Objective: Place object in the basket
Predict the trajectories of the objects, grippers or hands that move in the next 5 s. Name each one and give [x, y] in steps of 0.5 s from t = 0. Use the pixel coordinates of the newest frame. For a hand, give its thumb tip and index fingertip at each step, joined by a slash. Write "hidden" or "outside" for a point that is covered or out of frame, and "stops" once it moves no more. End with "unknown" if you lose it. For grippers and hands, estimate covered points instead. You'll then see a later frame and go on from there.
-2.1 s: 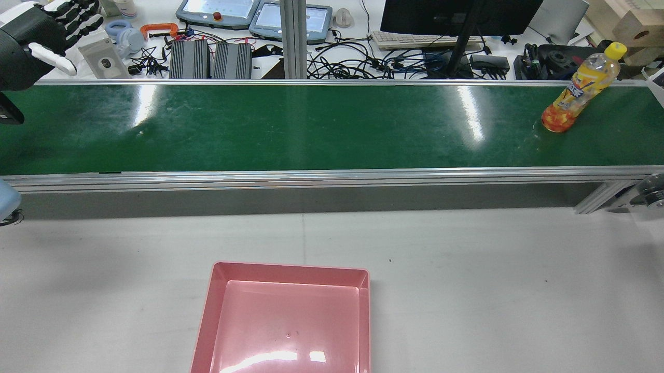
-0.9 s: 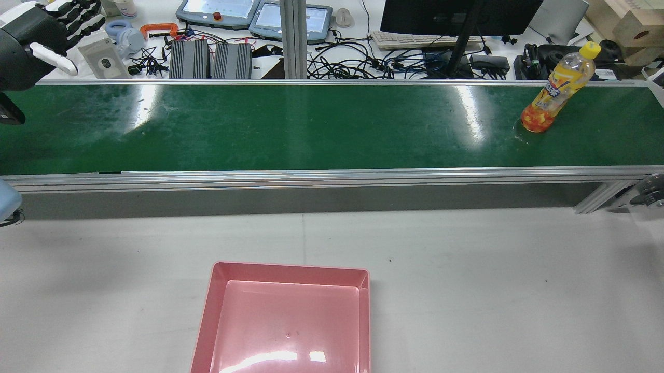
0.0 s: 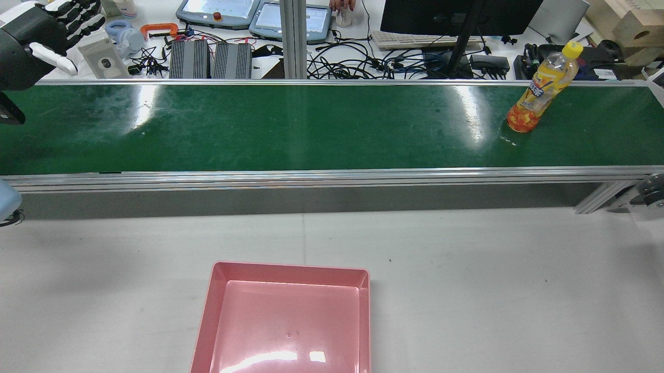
orange drink bottle with yellow cap: [545, 88] [535, 88] [525, 88] [516, 88] [506, 87] [495, 87] [485, 87] [476, 87] [466, 87] [455, 87] [445, 87]

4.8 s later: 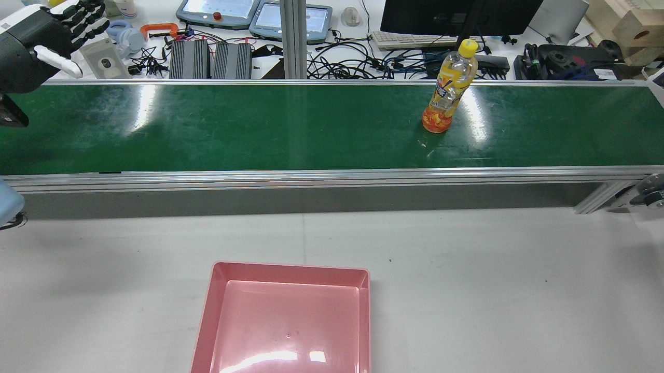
orange drink bottle with yellow cap: [450, 87] [440, 87] [430, 87] [420, 87] [410, 87] [400, 87] [390, 87] [380, 87] [368, 87] [358, 87] [348, 86]

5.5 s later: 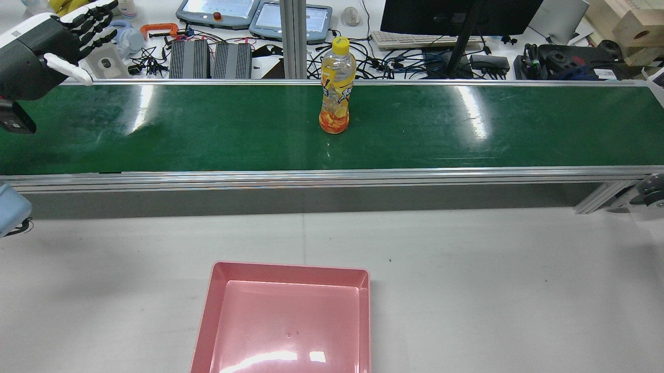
orange drink bottle with yellow cap: [337, 86] [327, 86] [317, 86] [305, 86] [294, 86] [283, 86] [272, 86] [260, 86] [250, 85] [240, 85] [229, 84]
black and white robot hand: [91, 83]/[117, 3] [104, 93]/[127, 13] [109, 87]/[131, 5] [116, 91]/[140, 9] [139, 94]/[164, 13] [150, 95]/[174, 13] [172, 102]/[196, 21] [200, 116]/[226, 39] [214, 105]/[240, 25] [221, 101]/[247, 21] [233, 96]/[255, 38]

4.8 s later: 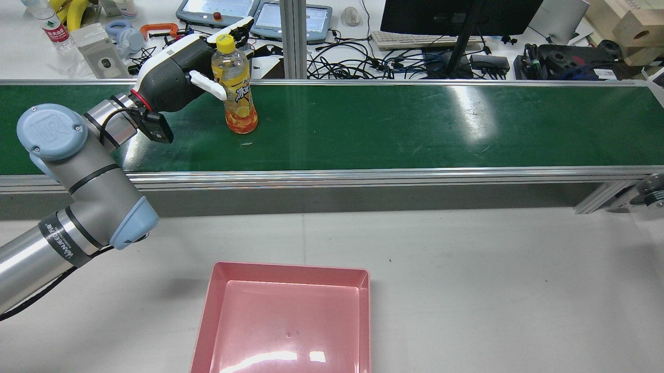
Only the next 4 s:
orange drink bottle with yellow cap: [234, 85] [224, 84] [218, 86] [235, 95] [267, 135] [283, 185] [299, 236] [282, 302] [261, 354]
black and white robot hand: [225, 98]/[251, 19] [241, 93]/[258, 57] [232, 85]/[241, 61] [246, 94]/[262, 71] [281, 138]/[299, 108] [301, 197]/[320, 157] [321, 256]/[340, 205] [294, 293]/[338, 208] [261, 316]/[330, 199]

